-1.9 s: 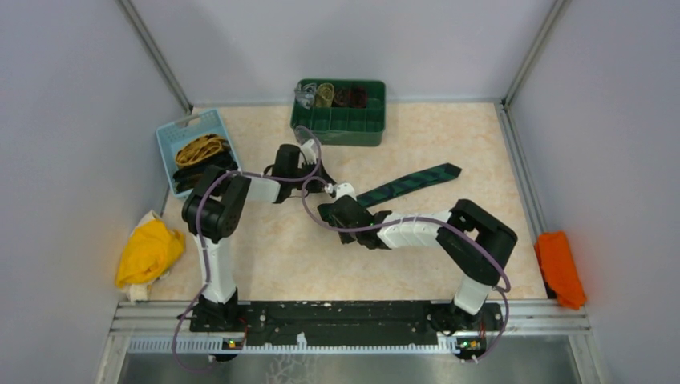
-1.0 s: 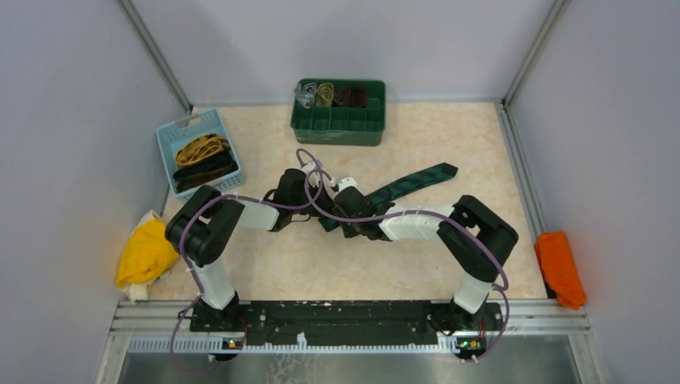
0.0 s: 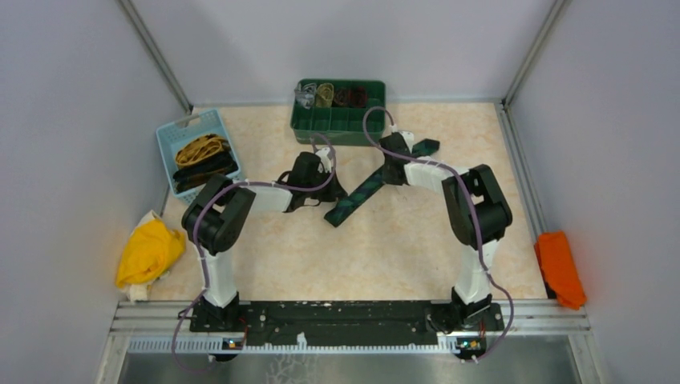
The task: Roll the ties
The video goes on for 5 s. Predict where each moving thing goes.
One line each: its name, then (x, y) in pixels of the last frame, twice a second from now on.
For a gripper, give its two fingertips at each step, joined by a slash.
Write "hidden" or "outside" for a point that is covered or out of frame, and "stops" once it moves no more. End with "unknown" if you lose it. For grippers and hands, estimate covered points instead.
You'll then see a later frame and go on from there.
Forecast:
robot's left gripper: (346, 195)/(346, 195) (337, 195)/(337, 195) (319, 218)/(319, 218) (324, 233)/(324, 233) (324, 233)/(324, 233) (305, 233)/(305, 233) (316, 204)/(316, 204) (325, 217)/(325, 217) (325, 218)/(325, 218) (288, 205)/(288, 205) (259, 197)/(259, 197)
robot's right gripper: (392, 181)/(393, 181) (381, 207)/(382, 206) (370, 191)/(371, 191) (355, 199)/(356, 199) (343, 210)/(344, 210) (355, 199)/(355, 198) (365, 230)/(366, 230) (345, 232)/(345, 232) (335, 228)/(336, 228) (350, 223)/(356, 218) (322, 228)/(335, 211)

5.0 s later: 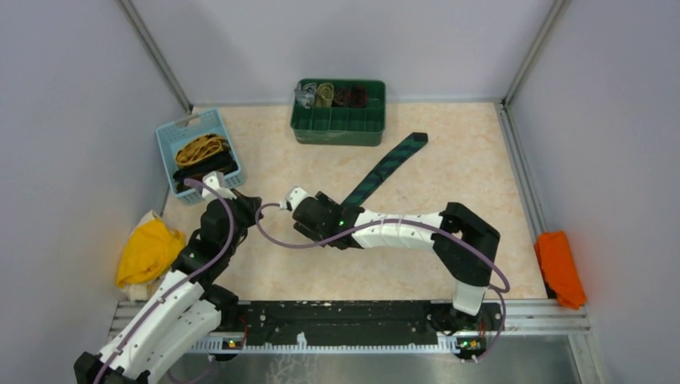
green and navy striped tie: (374, 181) (374, 181) (375, 180) (368, 187) (348, 205) (350, 206) (352, 205) (353, 204) (355, 200) stops
robot's left gripper: (259, 198)/(259, 198) (259, 202)/(259, 202) (258, 202)/(258, 202) (248, 190)/(248, 190) (257, 187)/(257, 187) (273, 186)/(273, 186) (283, 186)/(283, 186) (288, 185)/(288, 185) (294, 187)/(294, 187) (302, 194)/(302, 194) (312, 202)/(312, 202)
robot's right gripper: (321, 229)/(334, 211) (324, 232)/(335, 214) (329, 219)/(336, 211) (317, 226)/(321, 221) (296, 242)/(300, 240) (308, 242)/(312, 242) (312, 233)/(316, 234) (319, 231)/(322, 232) (318, 222)/(328, 224) (323, 219)/(336, 218) (342, 209)/(344, 208)

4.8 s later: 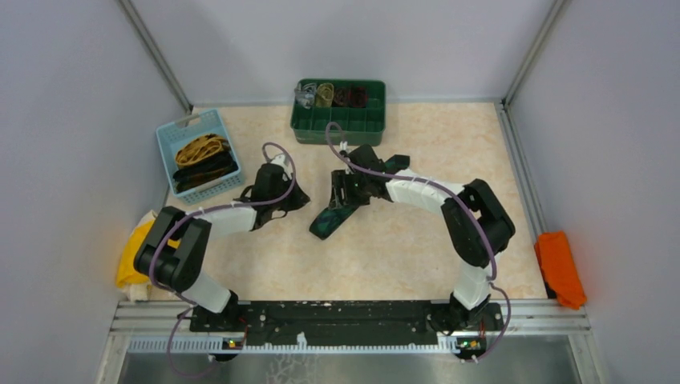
green and navy striped tie: (357, 196) (358, 196) (358, 196) (358, 196) (358, 196) (358, 196) (358, 196) (359, 195) (351, 202) (346, 208) (349, 208)
robot's left gripper: (309, 198)/(309, 198) (318, 205)/(318, 205) (330, 209)/(330, 209) (323, 202)/(323, 202) (276, 193)/(276, 193) (260, 195)/(260, 195) (258, 196)/(258, 196) (258, 197)/(258, 197) (245, 191)/(245, 191) (258, 187)/(258, 187) (278, 183)/(278, 183)
robot's right gripper: (330, 207)/(345, 206) (349, 231)/(350, 231) (340, 225)/(341, 225) (343, 225)/(344, 224) (327, 231)/(340, 216) (314, 234)/(325, 215) (316, 237)/(326, 217) (323, 226)/(330, 215) (311, 227)/(317, 221) (306, 234)/(311, 232) (317, 226)/(321, 226)

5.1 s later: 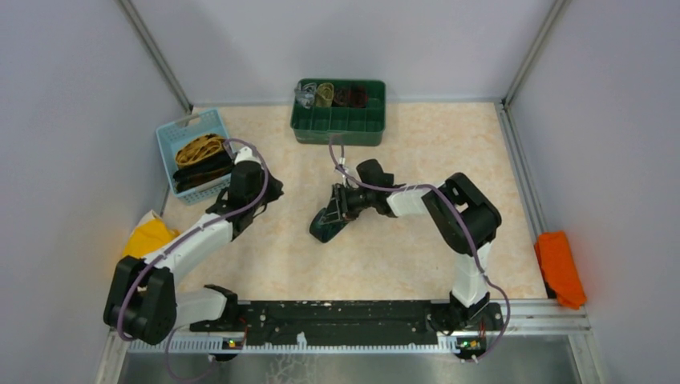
green and navy striped tie: (350, 208) (352, 206) (355, 202) (361, 199) (361, 203) stops
robot's left gripper: (281, 183)/(281, 183) (291, 186)/(291, 186) (308, 192)/(308, 192) (319, 194)/(319, 194) (330, 199)/(330, 199) (333, 199)/(333, 199) (332, 200)/(332, 200) (331, 204)/(331, 204) (339, 214)/(339, 214) (336, 209)/(336, 209) (339, 202)/(339, 202)
robot's right gripper: (320, 222)/(324, 223) (325, 221)/(337, 220) (334, 215)/(348, 213) (347, 208)/(356, 206) (359, 224)/(363, 223) (353, 218)/(360, 216) (339, 203)/(350, 199) (359, 228)/(360, 228) (343, 237)/(343, 236) (343, 235)/(343, 235) (357, 230)/(358, 230)

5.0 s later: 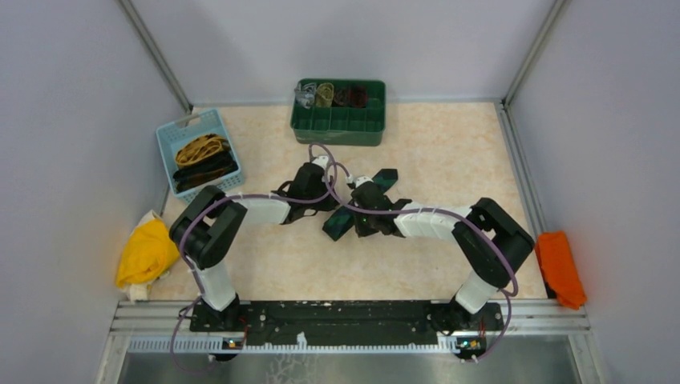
green and navy striped tie: (358, 205) (359, 204) (359, 204) (359, 204) (359, 204) (359, 204) (356, 204) (344, 210) (342, 210) (347, 207) (351, 205)
robot's left gripper: (339, 202)/(339, 202) (347, 207)/(347, 207) (303, 192)/(303, 192) (271, 193)/(271, 193) (267, 199)/(267, 199) (268, 199)/(268, 199) (269, 200)/(269, 200) (266, 191)/(266, 191) (279, 193)/(279, 193) (289, 197)/(289, 197) (295, 200)/(295, 200)
robot's right gripper: (357, 229)/(358, 229) (353, 223)/(353, 223) (356, 221)/(369, 213) (328, 228)/(347, 207) (326, 236)/(343, 213) (333, 231)/(351, 209) (336, 222)/(348, 209) (310, 235)/(321, 227) (311, 228)/(325, 223) (317, 227)/(335, 220) (321, 224)/(342, 215)

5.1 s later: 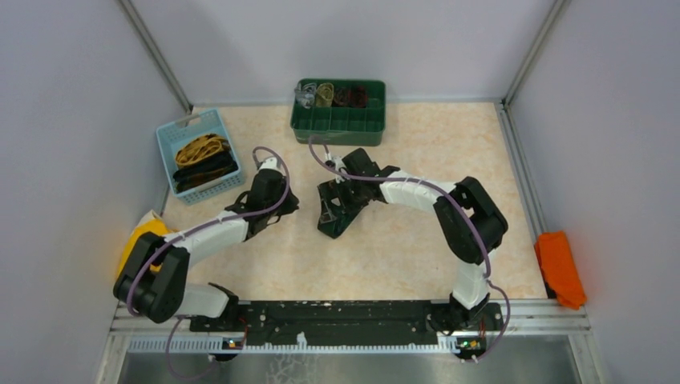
robot's left gripper: (297, 200)/(297, 200) (309, 199)/(309, 199) (321, 197)/(321, 197) (340, 194)/(340, 194) (353, 203)/(353, 203) (305, 180)/(305, 180) (274, 179)/(274, 179) (268, 183)/(268, 183) stops
robot's right gripper: (322, 220)/(344, 210) (335, 207)/(358, 196) (349, 198)/(370, 189) (363, 225)/(368, 224) (355, 228)/(358, 227) (344, 223)/(358, 214) (327, 229)/(342, 206) (327, 232)/(341, 209) (329, 237)/(344, 214) (340, 226)/(356, 206) (339, 220)/(352, 208)

